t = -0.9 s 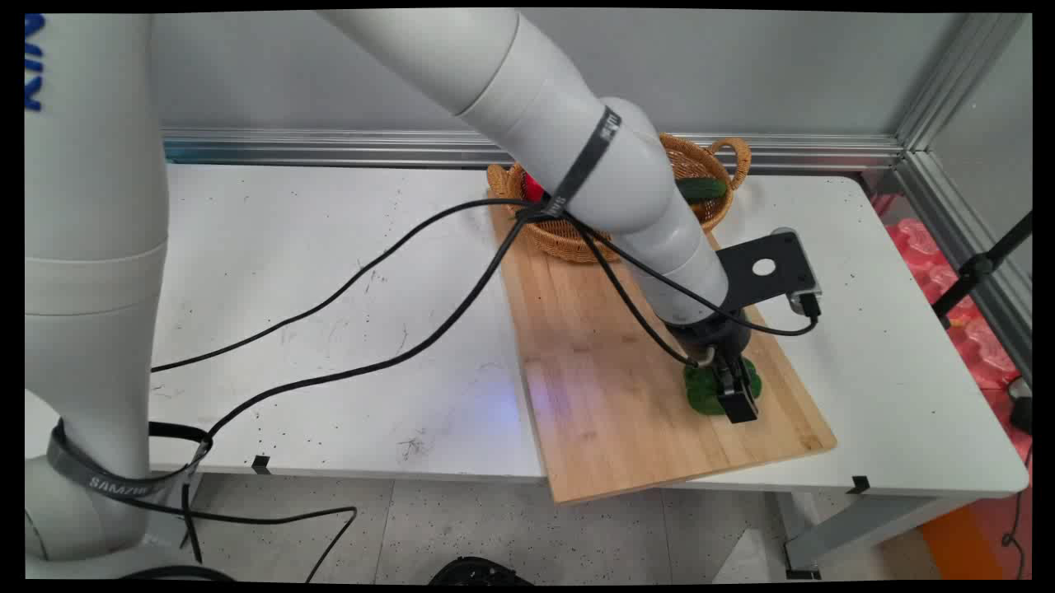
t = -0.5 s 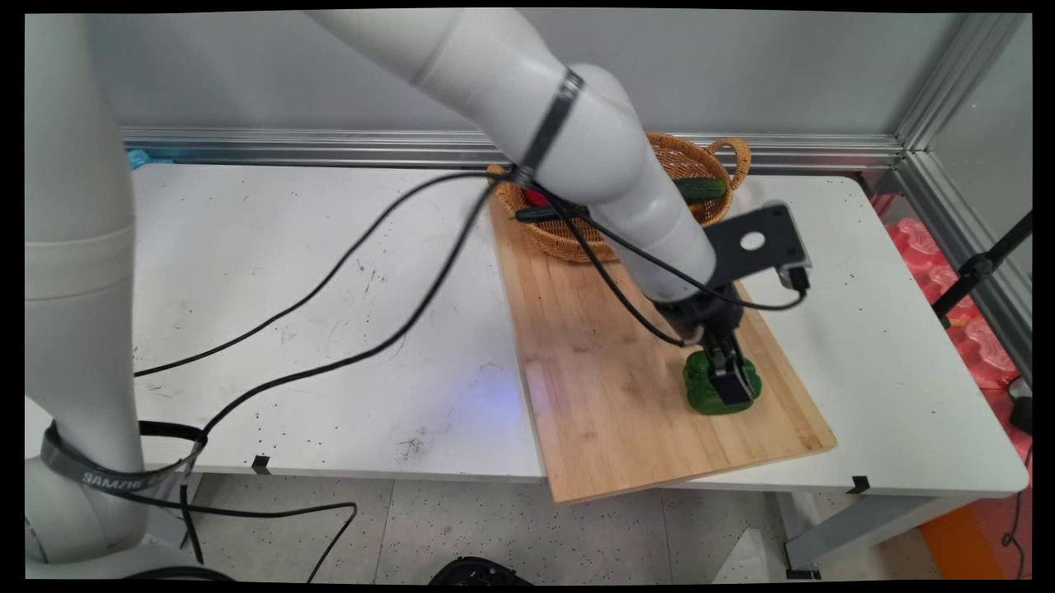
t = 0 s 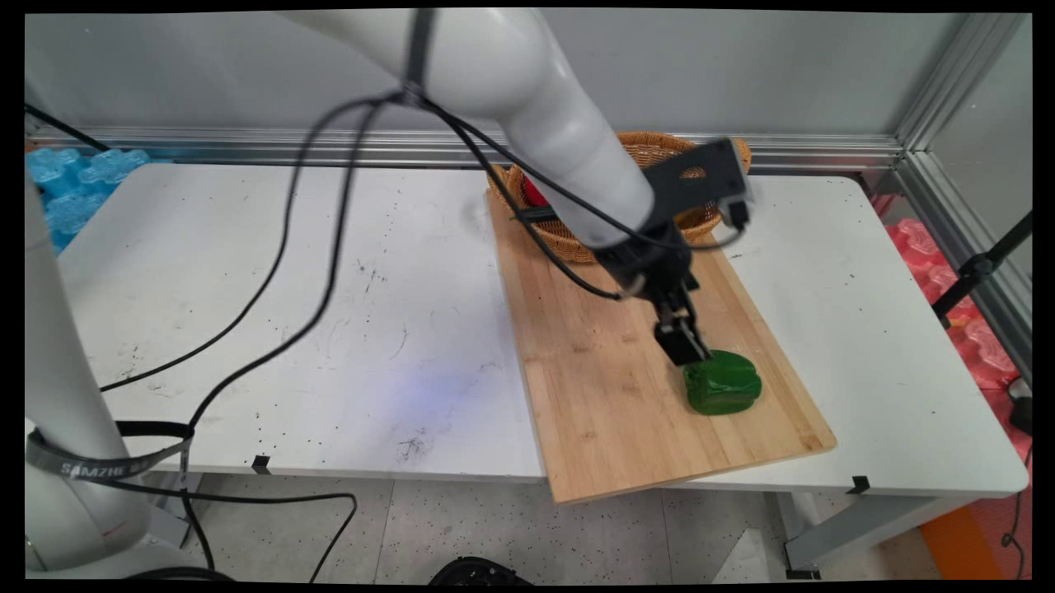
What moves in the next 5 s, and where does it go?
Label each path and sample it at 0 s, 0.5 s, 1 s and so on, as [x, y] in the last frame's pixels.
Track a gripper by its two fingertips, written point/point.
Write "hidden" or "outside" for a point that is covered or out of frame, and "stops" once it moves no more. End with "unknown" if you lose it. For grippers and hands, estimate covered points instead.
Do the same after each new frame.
dark green cucumber: [623, 198] [623, 198] [623, 198] [623, 198] [623, 198] [623, 198] [623, 198] [621, 191] [618, 158] [616, 158] [620, 178]
black robot gripper: [689, 362]/[678, 318] [625, 300]/[619, 261] [579, 227]/[578, 199] [550, 171]/[551, 152] [570, 168]/[569, 147] [604, 185]/[600, 159] [631, 212]/[625, 180] [634, 205]/[628, 182] [628, 171]/[623, 150] [628, 174]/[623, 152] [635, 198]/[628, 173]

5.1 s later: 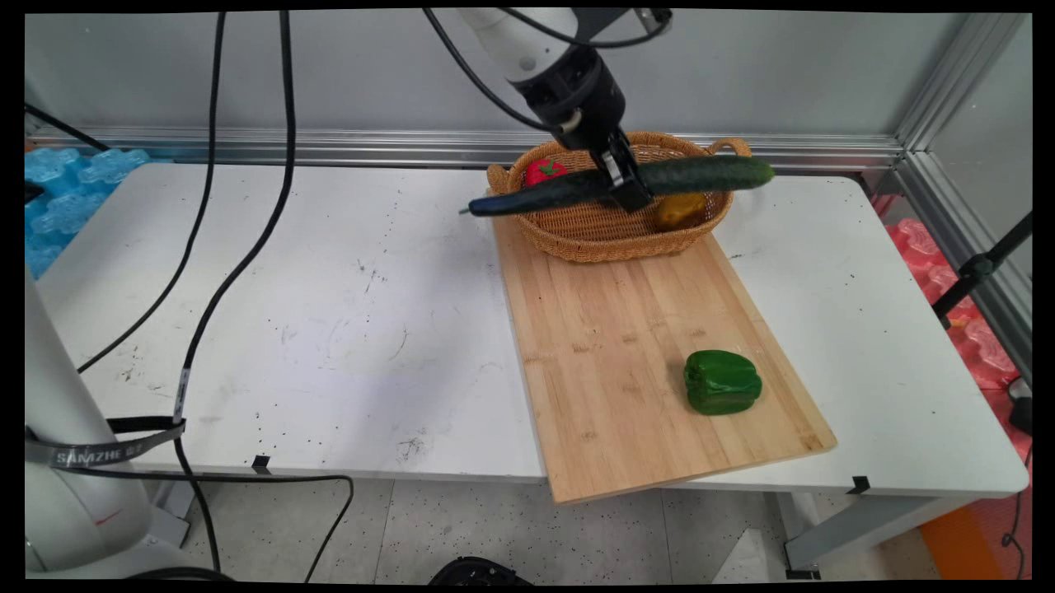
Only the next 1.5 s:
dark green cucumber: [622, 183] [629, 229] [634, 267] [637, 290]
black robot gripper: [636, 204]/[630, 178] [645, 252]/[637, 222] [651, 292]/[642, 262] [654, 313]/[645, 283]

